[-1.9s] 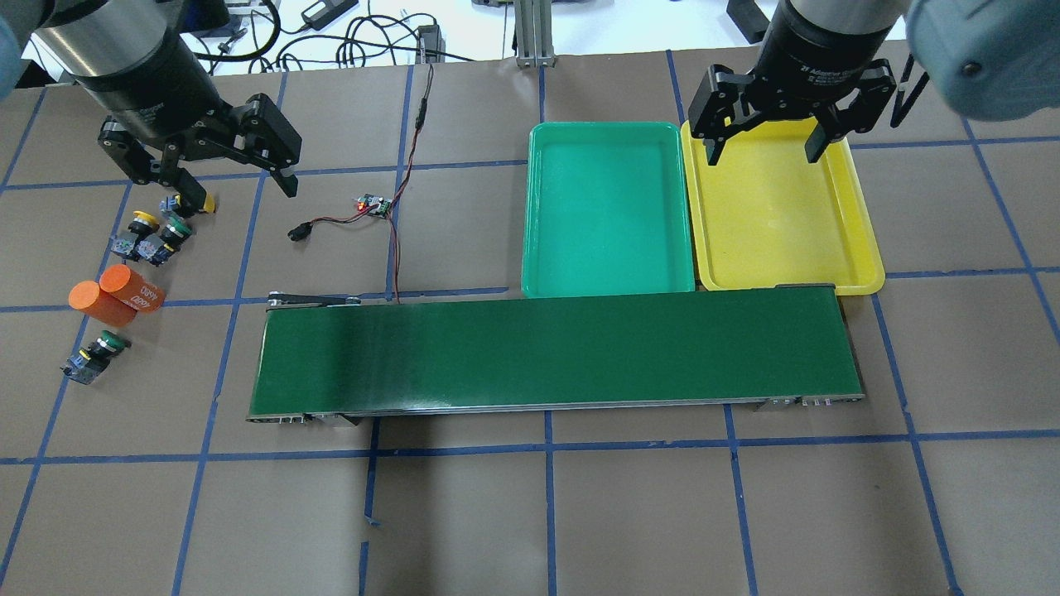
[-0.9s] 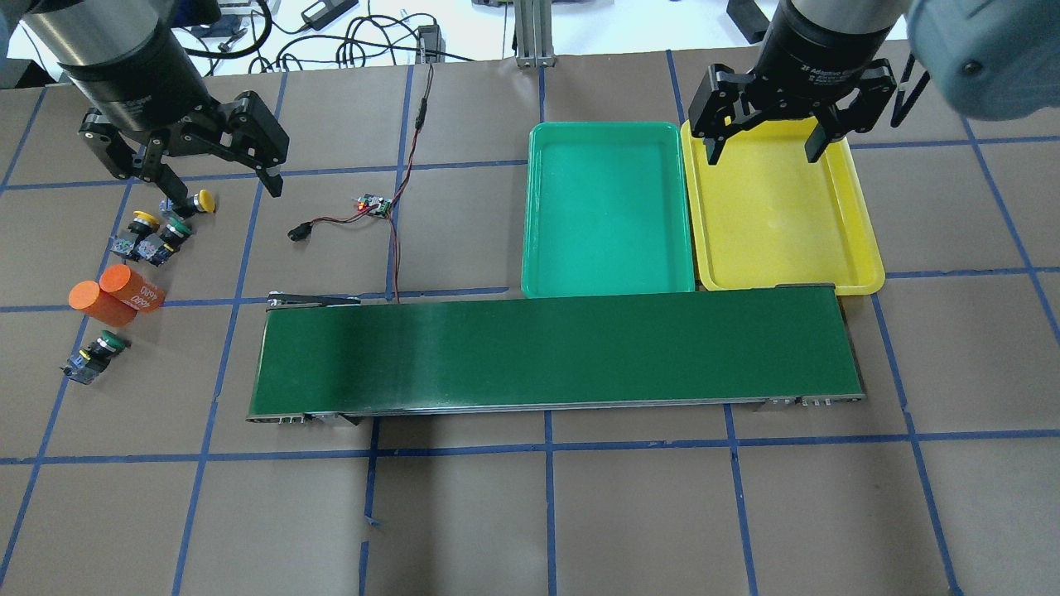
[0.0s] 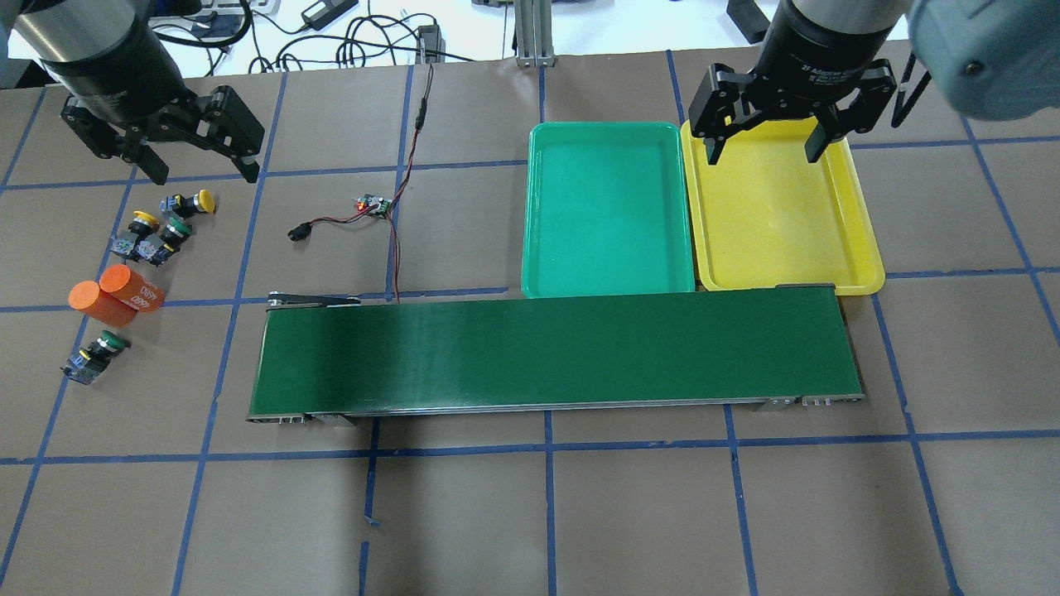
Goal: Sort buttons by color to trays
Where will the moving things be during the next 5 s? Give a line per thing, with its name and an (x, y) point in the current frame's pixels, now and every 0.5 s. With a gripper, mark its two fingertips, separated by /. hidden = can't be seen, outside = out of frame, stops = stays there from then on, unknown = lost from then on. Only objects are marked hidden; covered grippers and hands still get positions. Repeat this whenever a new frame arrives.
orange cylinder with white 4680 print: (132, 288) (132, 288) (132, 288) (132, 288) (132, 288) (132, 288) (144, 282) (225, 304) (306, 331) (326, 339) (338, 339)
robot's left gripper: (160, 178)/(240, 178) (115, 198)/(179, 206) (85, 220)/(134, 241) (97, 239)/(134, 266) (106, 269)/(140, 295) (116, 283)/(137, 297) (126, 279)/(150, 288) (197, 296)/(231, 298) (287, 330)/(323, 327) (304, 339)/(340, 335) (276, 313)/(343, 305)

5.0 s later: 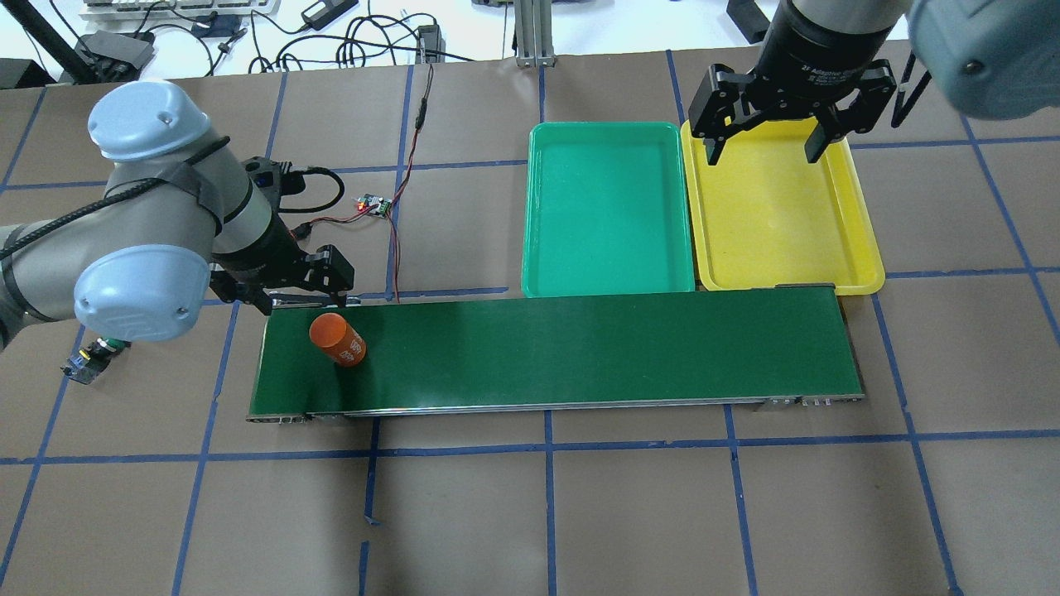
orange cylinder with white 4680 print: (338, 339) (351, 339) (360, 339) (372, 338) (391, 338) (405, 338) (419, 338) (432, 336) (446, 336) (460, 336) (474, 334)
robot's left gripper: (275, 311)/(342, 304) (214, 232)/(280, 227) (148, 196)/(205, 193) (146, 183)/(199, 179) (148, 190)/(199, 186) (152, 196)/(202, 190) (148, 192)/(198, 185) (153, 194)/(203, 186) (166, 200)/(214, 191) stops

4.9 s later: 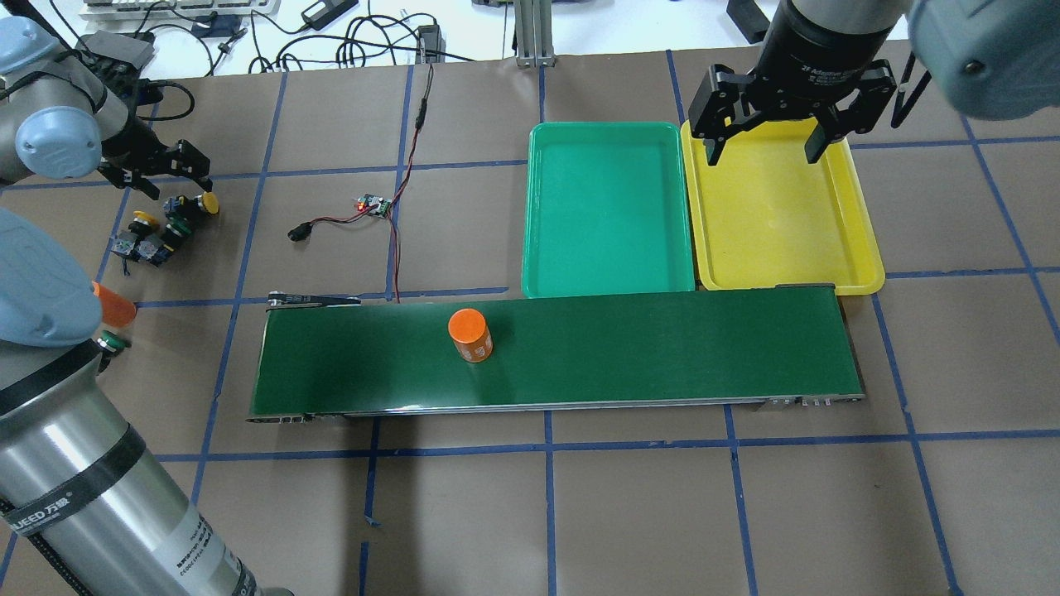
orange cylinder with white 4680 print: (470, 334) (484, 334) (498, 333) (512, 333) (524, 333) (539, 332) (552, 331) (566, 331) (582, 330) (594, 329) (606, 329)
yellow push button: (192, 205) (199, 197) (206, 188) (224, 177) (284, 218) (327, 290) (348, 333) (359, 339) (374, 338) (386, 338) (397, 336)
robot's left gripper: (159, 197)/(208, 189) (168, 205)/(215, 196) (171, 214)/(214, 206) (203, 186)/(246, 183) (277, 238)/(325, 238) (316, 321)/(366, 321) (320, 336)/(374, 335) (274, 285)/(338, 281) (153, 240)/(214, 233) (48, 253)/(103, 254) (58, 279)/(109, 278)

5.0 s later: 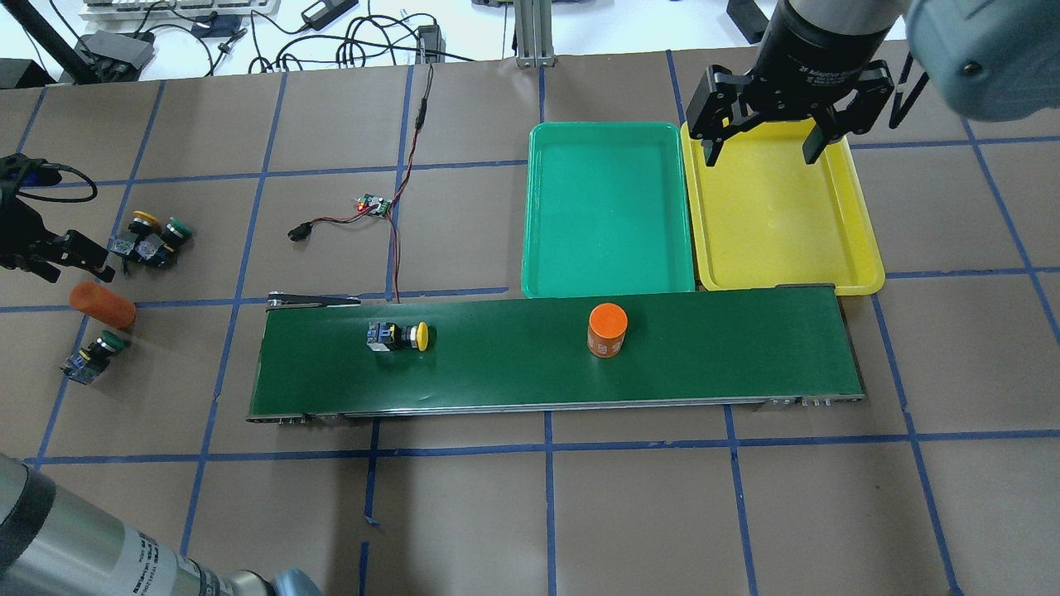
orange cylinder with white 4680 print: (606, 329) (619, 329) (633, 328) (646, 328) (660, 328) (672, 327) (683, 326) (696, 326) (709, 326) (718, 325) (732, 324)
plain orange cylinder: (103, 303) (104, 298) (105, 294) (121, 293) (233, 318) (307, 337) (330, 346) (345, 348) (357, 348) (368, 347) (381, 346)
yellow push button: (397, 336) (410, 336) (423, 335) (436, 334) (448, 334) (459, 334) (469, 334) (482, 333) (495, 333) (505, 333) (517, 333)
robot's left gripper: (59, 279)/(110, 278) (77, 302)/(120, 299) (77, 310)/(103, 308) (101, 299)/(130, 296) (223, 334)/(257, 330) (297, 343)/(332, 340) (308, 352)/(347, 349) (253, 308)/(320, 300) (169, 290)/(233, 279) (121, 302)/(180, 292) (95, 312)/(152, 301)
robot's right gripper: (713, 157)/(804, 156) (713, 158)/(804, 157) (713, 163)/(805, 162) (715, 163)/(807, 161) (703, 185)/(790, 183) (723, 253)/(806, 247) (710, 307)/(776, 276) (728, 348)/(757, 286) (732, 351)/(740, 282) (729, 363)/(723, 297) (729, 358)/(720, 295)

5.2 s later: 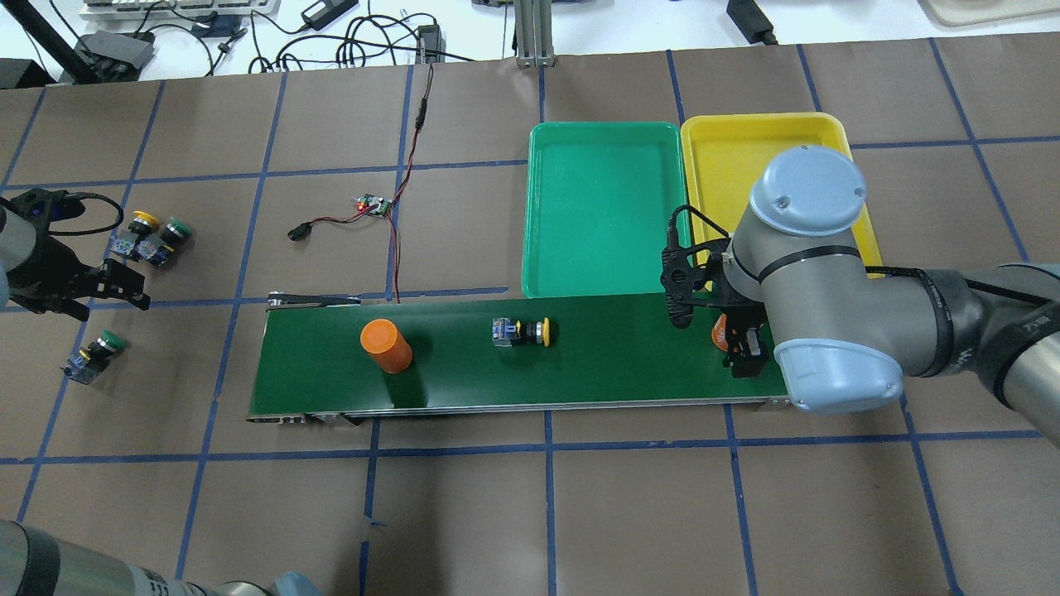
orange cylinder with white 4680 print: (737, 324) (753, 324) (767, 324) hidden hidden hidden hidden hidden hidden hidden hidden
plain orange cylinder: (386, 346) (399, 345) (412, 344) (425, 344) (435, 344) (452, 343) (464, 342) (475, 341) (491, 341) (505, 341) (518, 341)
yellow push button: (522, 333) (533, 331) (546, 331) (560, 331) (570, 329) (586, 329) (598, 329) (609, 328) (624, 328) (637, 328) (652, 326)
green push button: (94, 356) (94, 356) (94, 356) (94, 356) (94, 356) (106, 355) (194, 344) (283, 334) (360, 337) (374, 338) (387, 338)
robot's left gripper: (91, 316)/(147, 305) (88, 327)/(143, 316) (80, 335)/(134, 327) (56, 347)/(108, 349) (64, 360)/(108, 369) (84, 355)/(101, 361) (150, 296)/(164, 306) (295, 318)/(303, 335) (338, 317)/(349, 349) (231, 235)/(256, 287) (140, 197)/(174, 235)

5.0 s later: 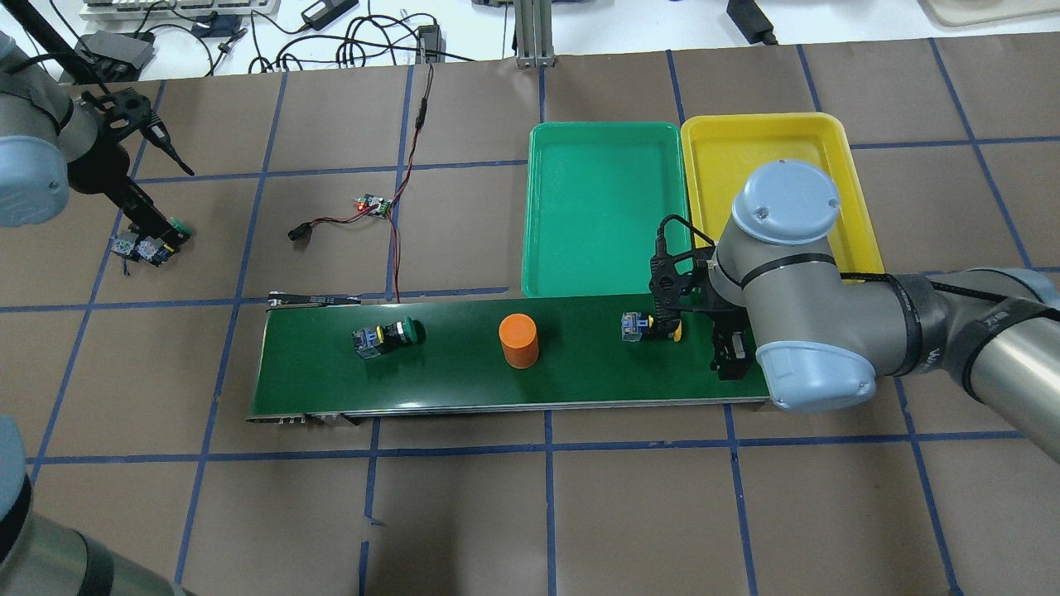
plain orange cylinder: (518, 341) (533, 340) (548, 338) (562, 338) (575, 338) (588, 338) (600, 337) (612, 336) (623, 336) (639, 335) (655, 334)
yellow push button: (653, 326) (665, 325) (678, 325) (691, 319) (704, 306) (717, 293) (747, 264) (780, 231) (796, 222) stops
green push button: (388, 338) (401, 337) (415, 336) (427, 336) (439, 335) (450, 335) (461, 334) (472, 333) (483, 333) (500, 332) (514, 331)
green push button: (164, 242) (164, 242) (164, 242) (165, 243) (168, 244) (170, 246) (205, 266) (247, 288) (316, 325) (363, 342) (381, 344)
robot's left gripper: (139, 197)/(172, 235) (108, 211)/(143, 238) (141, 228)/(171, 255) (153, 232)/(180, 262) (156, 232)/(184, 263) (168, 245)/(185, 264) (181, 240)/(194, 255) (250, 284)/(257, 305) (355, 319)/(355, 346) (368, 330)/(364, 363) (298, 283)/(300, 345)
robot's right gripper: (717, 363)/(708, 302) (717, 363)/(708, 302) (717, 363)/(708, 302) (716, 363)/(707, 303) (715, 354)/(710, 312) (724, 319)/(721, 298) (791, 237)/(787, 217) (810, 216)/(805, 197) (819, 236)/(805, 184) (827, 296)/(807, 237) (794, 356)/(772, 295)

